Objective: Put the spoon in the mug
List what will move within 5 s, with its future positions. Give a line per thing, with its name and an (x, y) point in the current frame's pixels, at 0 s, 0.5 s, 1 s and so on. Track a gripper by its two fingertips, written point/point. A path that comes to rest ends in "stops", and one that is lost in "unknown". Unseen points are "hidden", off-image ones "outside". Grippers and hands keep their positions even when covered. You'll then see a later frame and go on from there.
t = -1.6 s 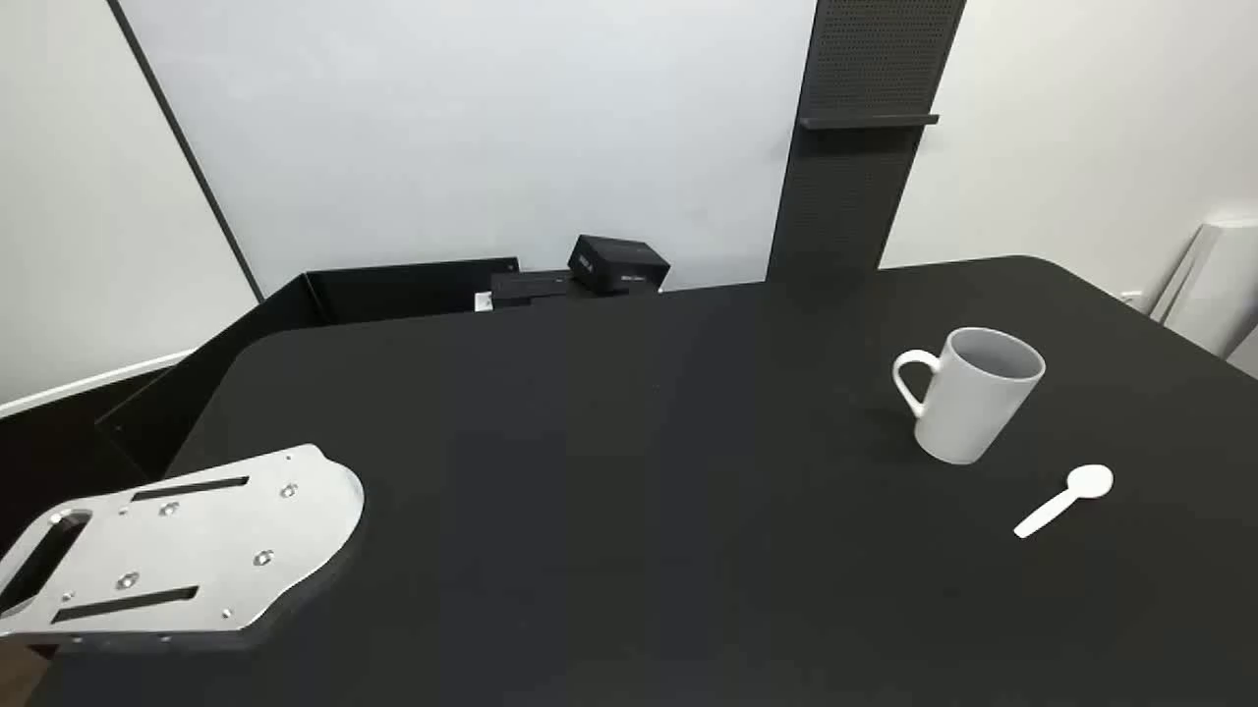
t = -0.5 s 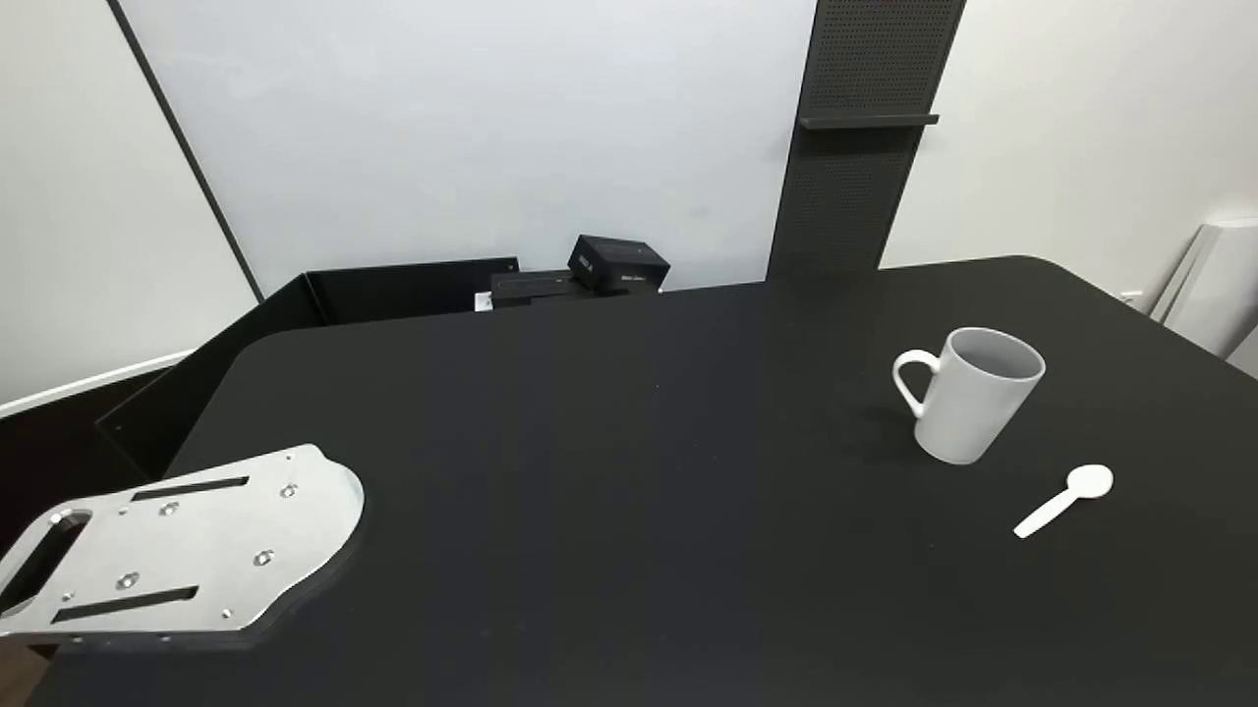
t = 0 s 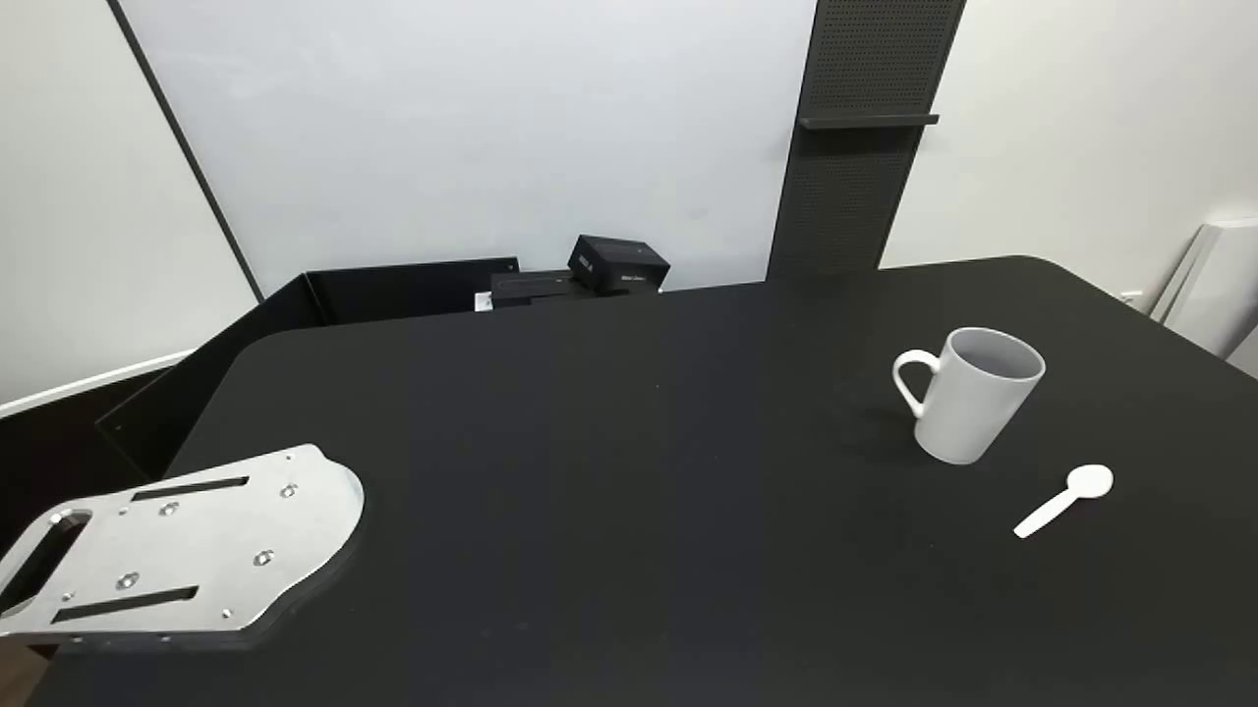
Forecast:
gripper: outside outside outside outside outside/(1249, 310) outside/(1178, 327) outside/(1140, 342) (1233, 402)/(1114, 352) (1233, 403)/(1115, 352) (1203, 430)/(1094, 377) (1159, 475)/(1061, 417)

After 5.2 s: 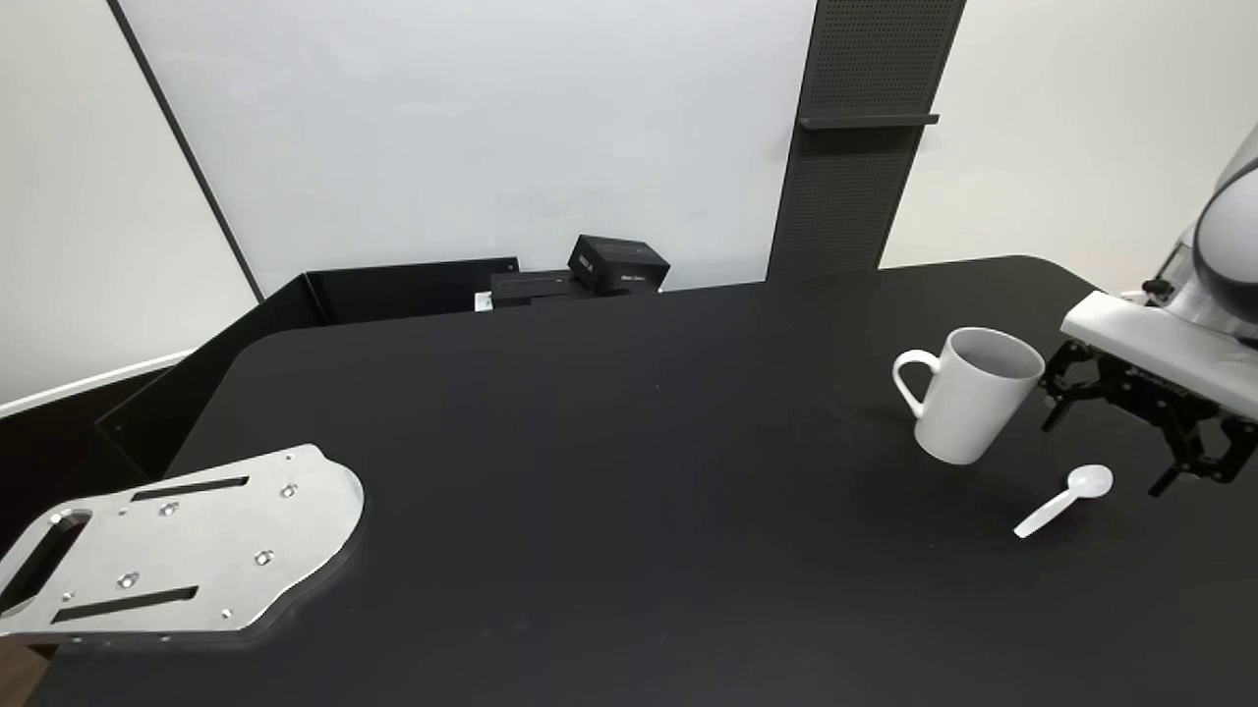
white plastic spoon: (1067, 499) (1067, 499) (1067, 499) (1067, 496) (1076, 458) (1071, 396) (1055, 329) (1039, 262) (1038, 265) (1037, 305) (1024, 350)
gripper: (1154, 488)/(1055, 431) (1154, 511)/(1055, 455) (1134, 521)/(1050, 473) (1100, 500)/(1064, 480) (1110, 478)/(1075, 459) (1115, 374)/(1080, 359) (1098, 288)/(1062, 277) (1081, 207)/(1042, 201) (1087, 208)/(1048, 202) (1087, 253)/(1047, 246) (1072, 294)/(1032, 287)

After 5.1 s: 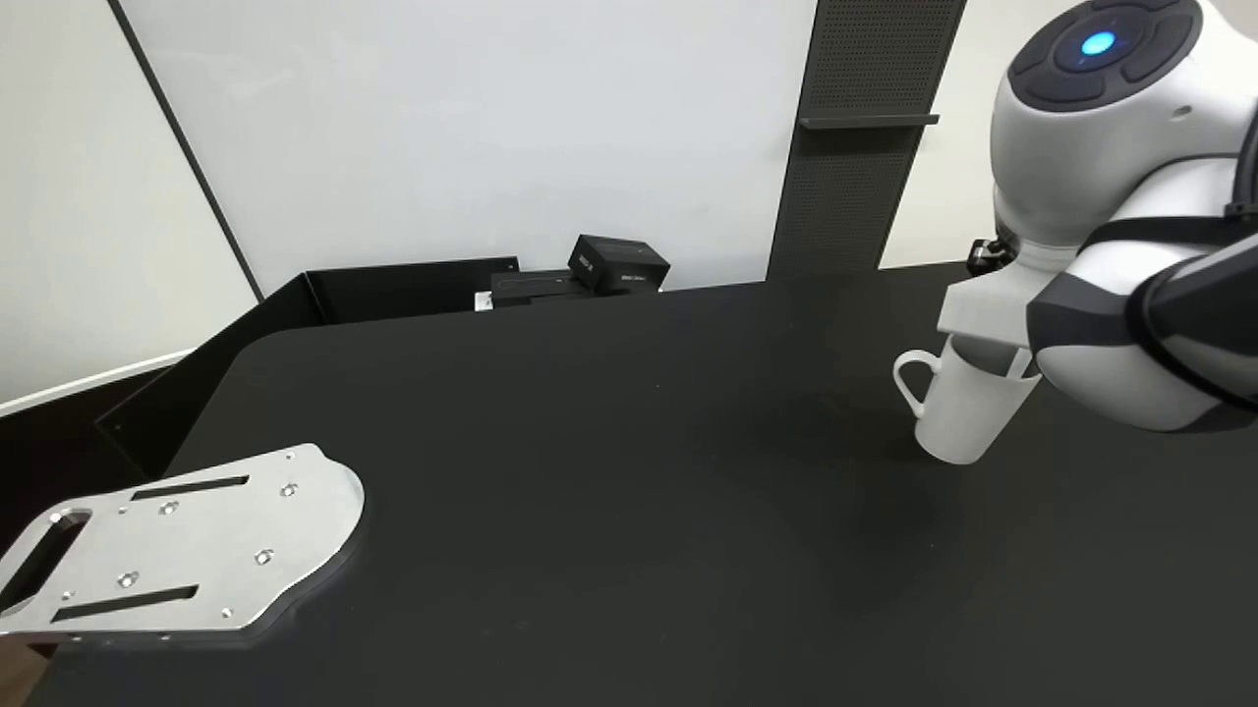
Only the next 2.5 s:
white plastic spoon: (1020, 361) hidden hidden (995, 410) stops
gripper: (1068, 305)/(1029, 299) (1070, 333)/(1014, 324) (1091, 323)/(988, 308) (1110, 301)/(1000, 293) (1159, 293)/(1039, 297) (1168, 287)/(1055, 299)

